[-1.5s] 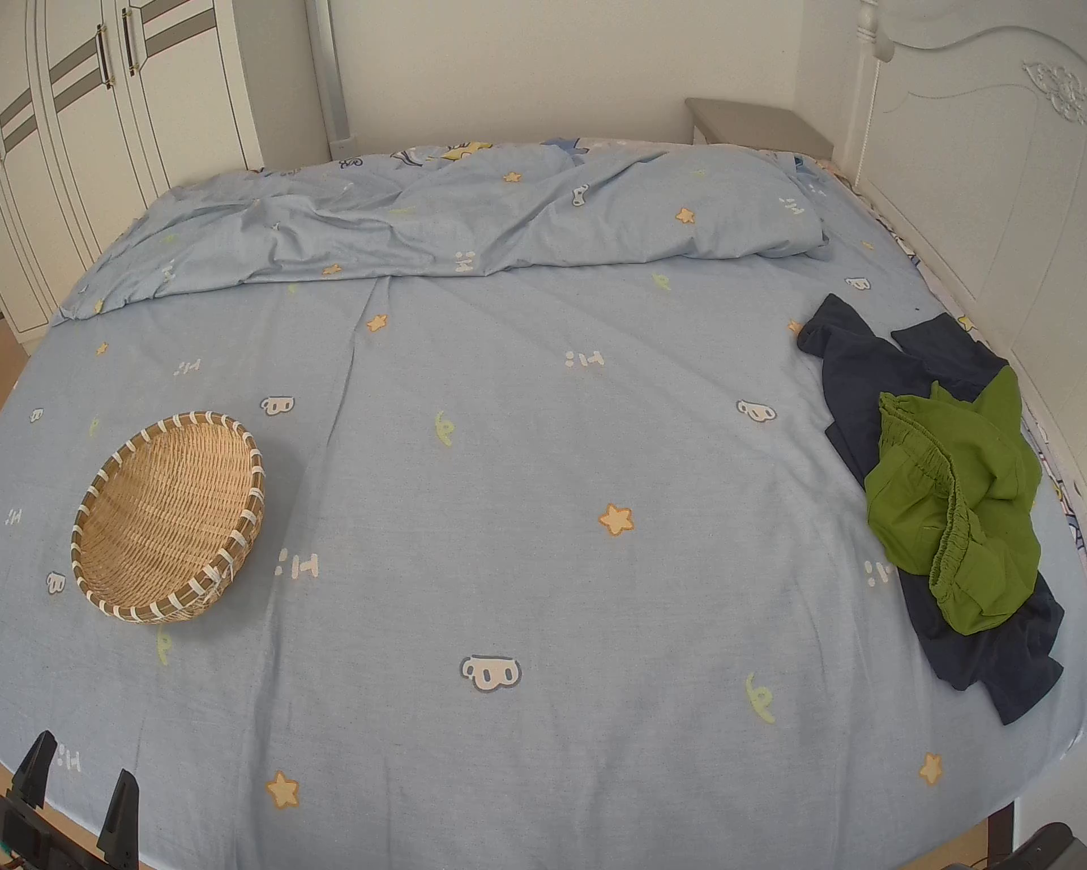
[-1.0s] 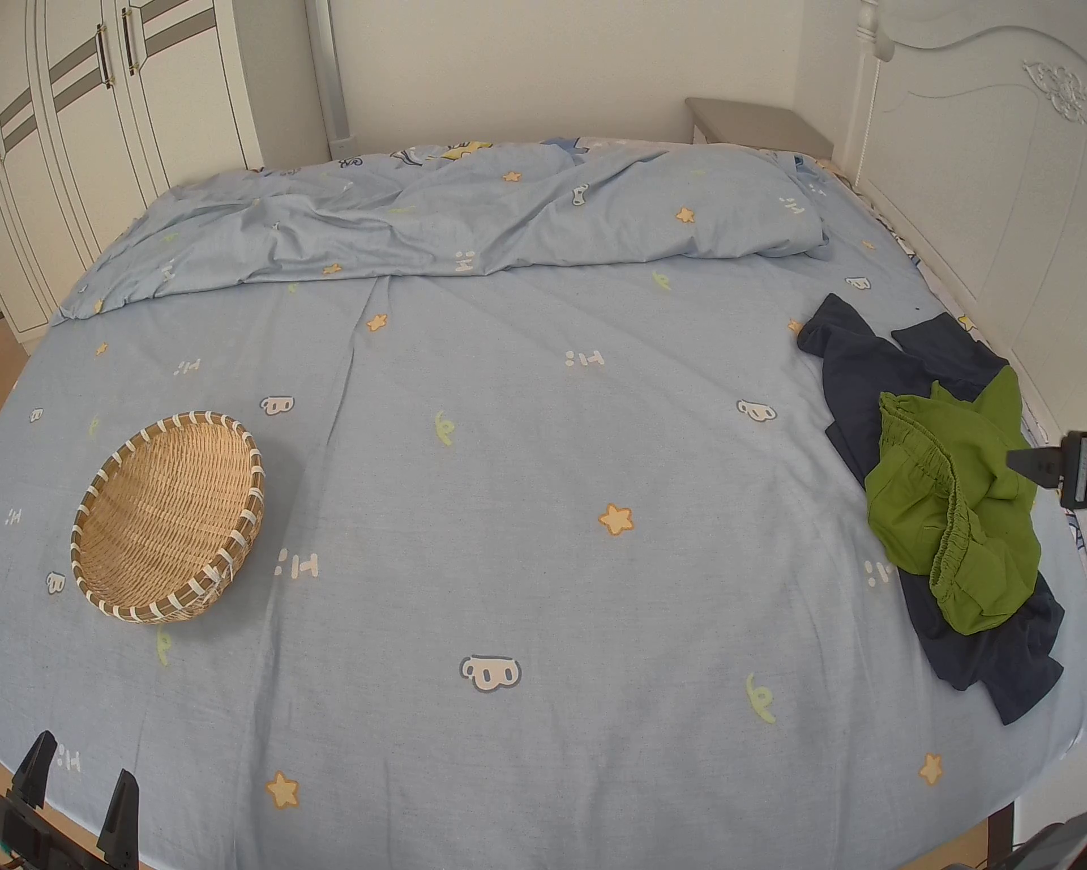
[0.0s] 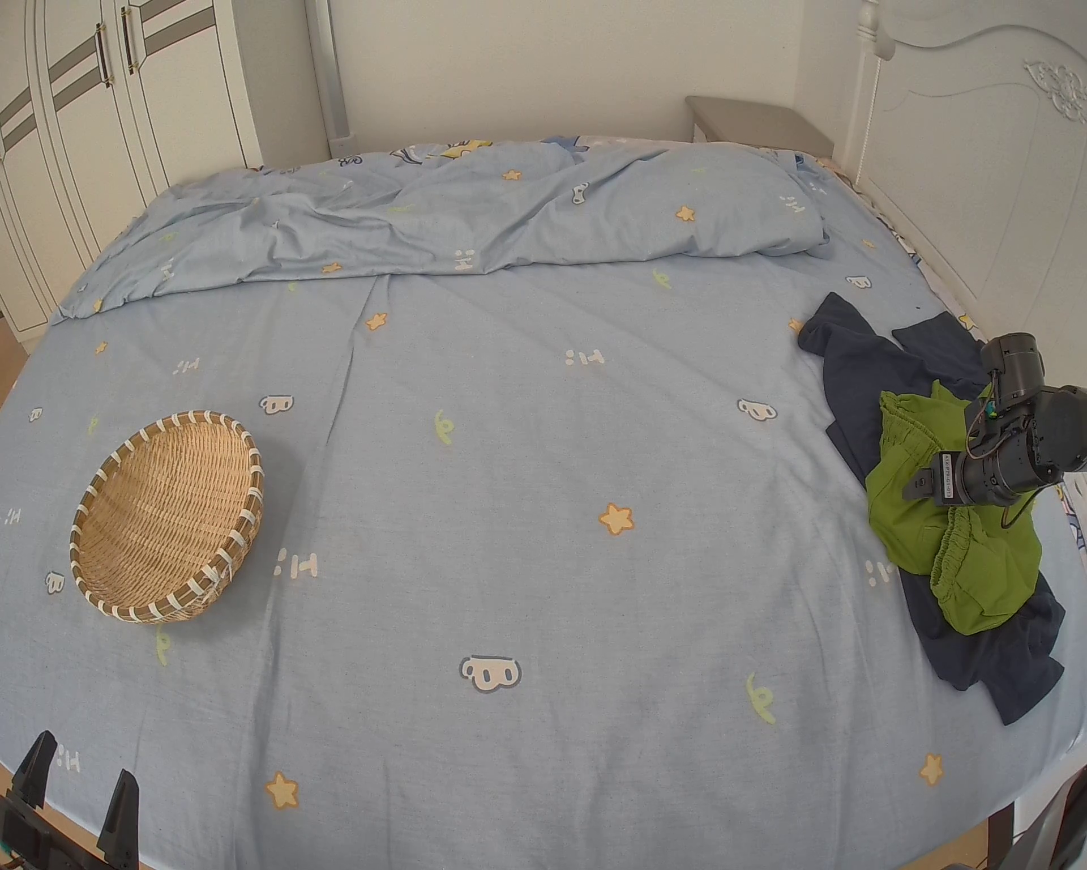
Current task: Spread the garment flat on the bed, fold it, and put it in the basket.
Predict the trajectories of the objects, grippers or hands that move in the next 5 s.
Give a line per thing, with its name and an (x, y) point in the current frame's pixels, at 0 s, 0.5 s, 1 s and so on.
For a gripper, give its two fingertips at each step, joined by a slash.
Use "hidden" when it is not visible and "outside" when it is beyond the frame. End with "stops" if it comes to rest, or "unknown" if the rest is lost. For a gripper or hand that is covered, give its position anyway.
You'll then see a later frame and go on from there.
green drawstring shorts: (956, 500) (952, 490) (947, 479) (853, 500) (723, 562) (661, 599) (649, 607) stops
robot's left gripper: (47, 728)/(123, 769) (47, 728)/(123, 769) (47, 728)/(123, 769) (47, 728)/(123, 769) (47, 728)/(123, 769) (47, 728)/(123, 769) (47, 728)/(123, 769) (48, 728)/(124, 771) outside/(52, 722) (204, 673)/(252, 722) (367, 716)/(425, 755)
robot's right gripper: (902, 496)/(965, 492) (927, 475)/(934, 475) (878, 459)/(886, 461) (752, 382)/(761, 388) (489, 475)/(503, 477) (392, 542)/(509, 547) (515, 530)/(617, 544) (752, 521)/(808, 560) (802, 549)/(845, 588) (800, 558)/(843, 589) (799, 571)/(843, 596)

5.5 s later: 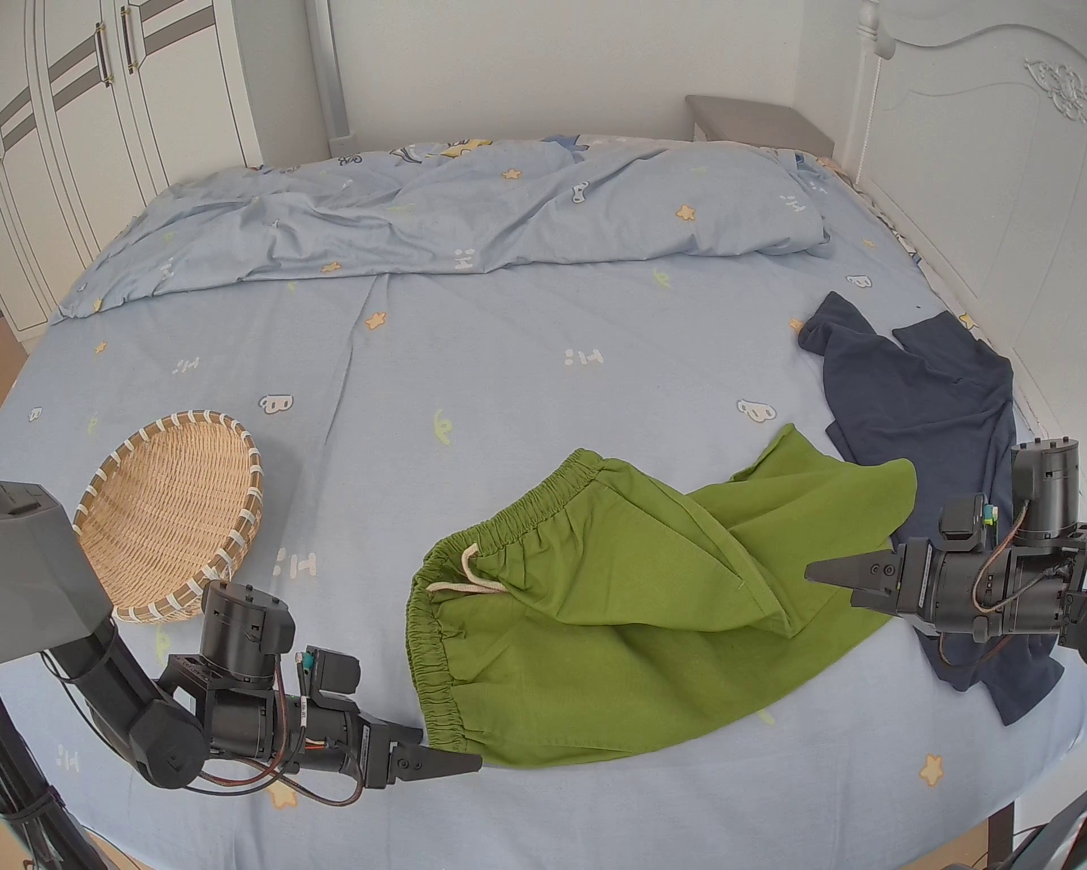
green drawstring shorts: (649, 607) (635, 615) (622, 624) (608, 632) (591, 636) (574, 639) (574, 639) (574, 639) (573, 642) (579, 660) (588, 680)
robot's left gripper: (417, 728)/(472, 756) (440, 711)/(480, 726) (439, 729)/(445, 729) (342, 736)/(347, 733) (284, 718)/(287, 716) (281, 718)/(285, 716) (281, 717)/(284, 715) (279, 716)/(283, 713) (277, 714)/(280, 712) (278, 756)/(282, 753) (263, 787)/(267, 786)
robot's right gripper: (802, 574)/(847, 598) (802, 574)/(847, 598) (804, 572)/(848, 596) (802, 603)/(842, 626) (814, 687)/(854, 700) (797, 712)/(837, 726) (787, 707)/(823, 726) (788, 700)/(819, 722) (815, 708)/(817, 710) (829, 737)/(831, 738) (852, 777)/(854, 777)

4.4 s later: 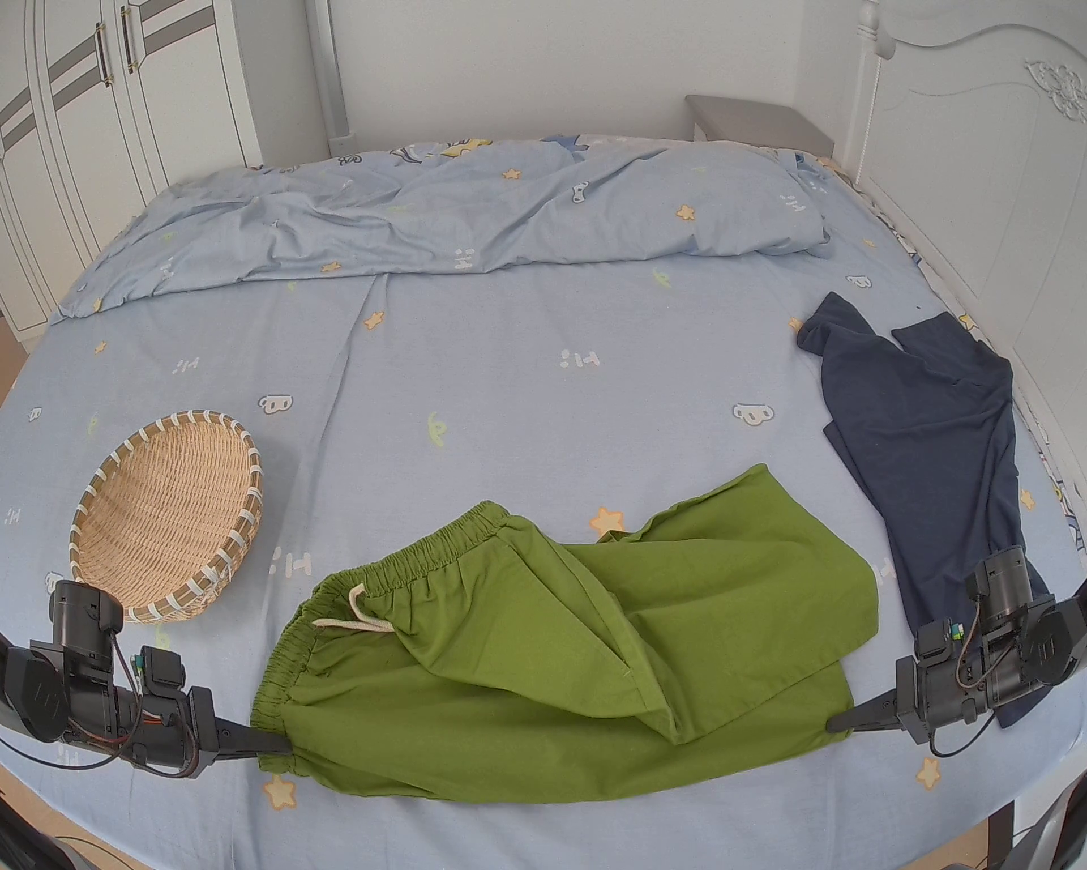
green drawstring shorts: (577, 656) (586, 676) (594, 696) (601, 712) (600, 712) (600, 712) (600, 712) (600, 712) (600, 712) (600, 712) (587, 698)
robot's left gripper: (279, 740)/(282, 737) (265, 782)/(269, 781) (268, 801)/(272, 800) (269, 819)/(297, 813) (254, 806)/(294, 799) (204, 659)/(261, 666) (315, 507)/(387, 527) (429, 528)/(485, 562) (460, 566)/(513, 601) (484, 595)/(492, 600) (467, 567)/(472, 569)
robot's right gripper: (823, 725)/(826, 727) (851, 766)/(853, 767) (849, 788)/(851, 789) (838, 798)/(850, 798) (830, 786)/(867, 786) (880, 691)/(914, 685) (892, 564)/(922, 560) (877, 567)/(908, 564) (867, 576)/(899, 574) stops

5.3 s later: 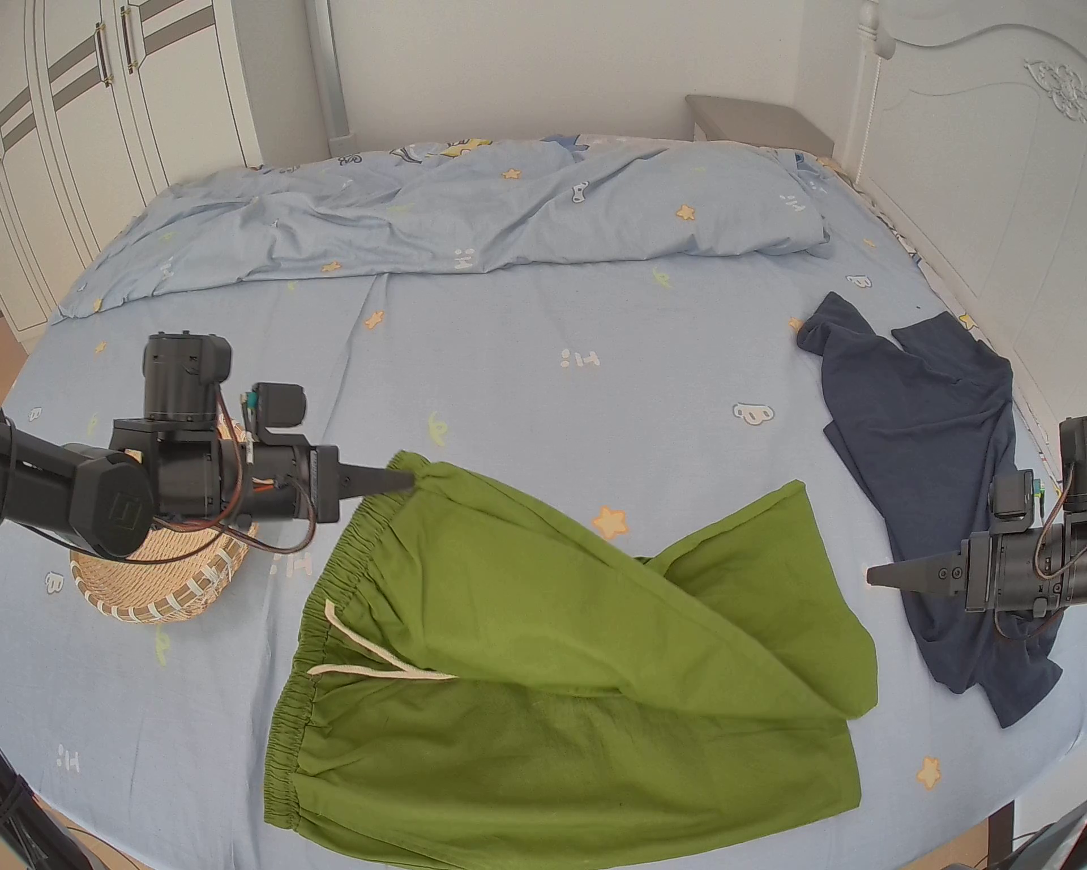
green drawstring shorts: (569, 676) (560, 665) (554, 656) (554, 656) (554, 656) (554, 656) (556, 657) (573, 637) (574, 622) (569, 608) (566, 600)
robot's left gripper: (398, 471)/(403, 472) (344, 434)/(348, 433) (343, 435)/(348, 435) (346, 437)/(351, 437) (346, 438)/(351, 438) (344, 441)/(349, 440) (344, 442)/(348, 442) (336, 432)/(341, 432) (315, 421)/(319, 420) (306, 412)/(311, 412) (311, 405)/(315, 405)
robot's right gripper: (865, 578)/(898, 575) (865, 579)/(898, 578) (844, 593)/(880, 597) (827, 612)/(865, 618) (829, 622)/(844, 624) (838, 620)/(841, 621) (865, 579)/(868, 580) (935, 486)/(936, 486) (882, 421)/(885, 422) (822, 365)/(826, 366) (797, 345)/(800, 346)

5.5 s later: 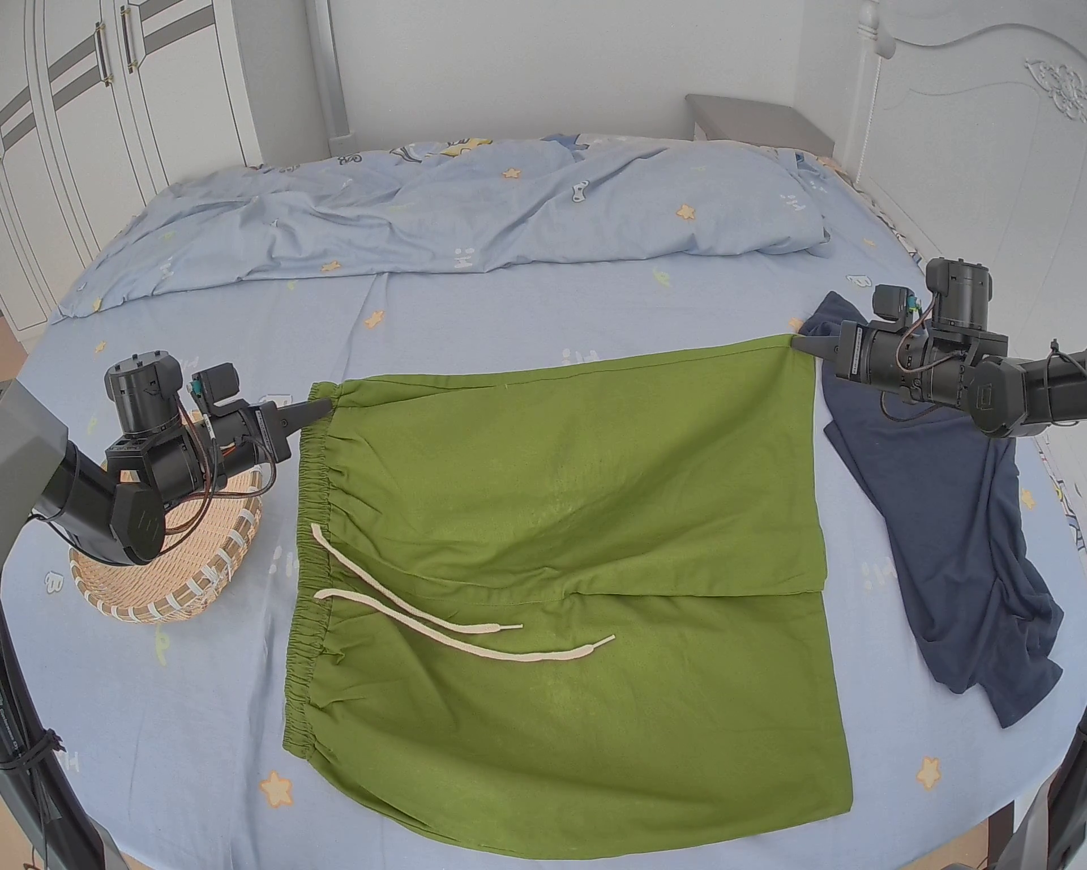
green drawstring shorts: (567, 593) (564, 590) (564, 599) (565, 610) (566, 615) (566, 615) (566, 615) (566, 615) (566, 615) (565, 617) (561, 624)
robot's left gripper: (317, 399)/(321, 399) (316, 395)/(321, 394) (324, 402)/(328, 401) (308, 404)/(350, 397) (292, 397)/(339, 380) (281, 561)/(323, 535) (286, 724)/(323, 708) (279, 735)/(318, 722) (287, 718)/(326, 707) (303, 717)/(308, 715) (285, 750)/(288, 748)
robot's right gripper: (791, 346)/(794, 347) (775, 356)/(779, 356) (765, 372)/(769, 372) (737, 375)/(782, 381) (761, 386)/(809, 401) (808, 536)/(853, 551) (828, 678)/(869, 674) (831, 688)/(870, 681) (833, 683)/(872, 677) (833, 683)/(872, 678) (825, 730)/(866, 722)

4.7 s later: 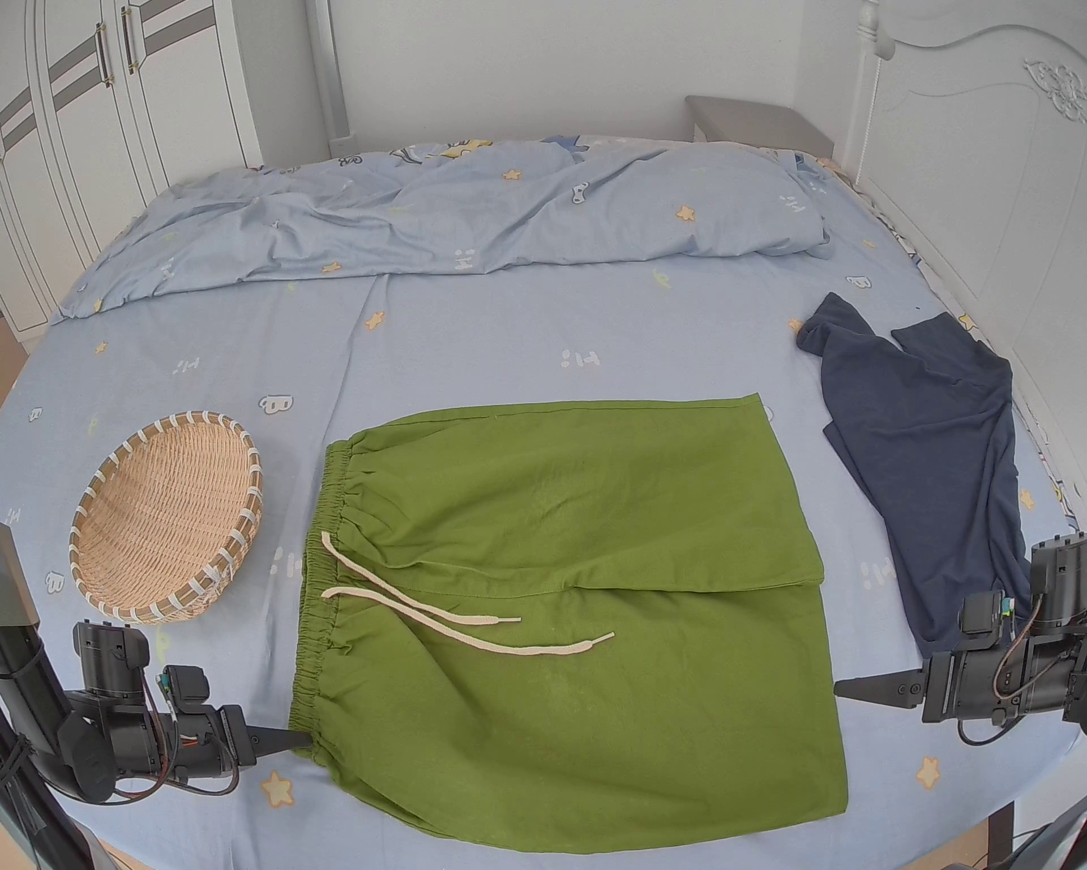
green drawstring shorts: (564, 618) (559, 627) (558, 628) (558, 628) (557, 629) (557, 633) (559, 645) (562, 658) (562, 647) (572, 566) (571, 538)
robot's left gripper: (300, 734)/(303, 733) (278, 751)/(281, 750) (271, 752)/(275, 750) (273, 756)/(277, 755) (273, 757)/(277, 756) (268, 763)/(272, 762) (270, 794)/(274, 793) (268, 811)/(272, 811) (262, 794)/(265, 791) (234, 625)/(238, 620) (257, 503)/(261, 496)
robot's right gripper: (831, 690)/(871, 684) (819, 771)/(862, 760) (802, 818)/(846, 803) (789, 826)/(827, 812) (797, 822)/(816, 816) (811, 830)/(815, 829) (827, 857)/(832, 855) (839, 857)/(843, 856) (873, 780)/(877, 779) (899, 589)/(903, 590) (847, 444)/(851, 447)

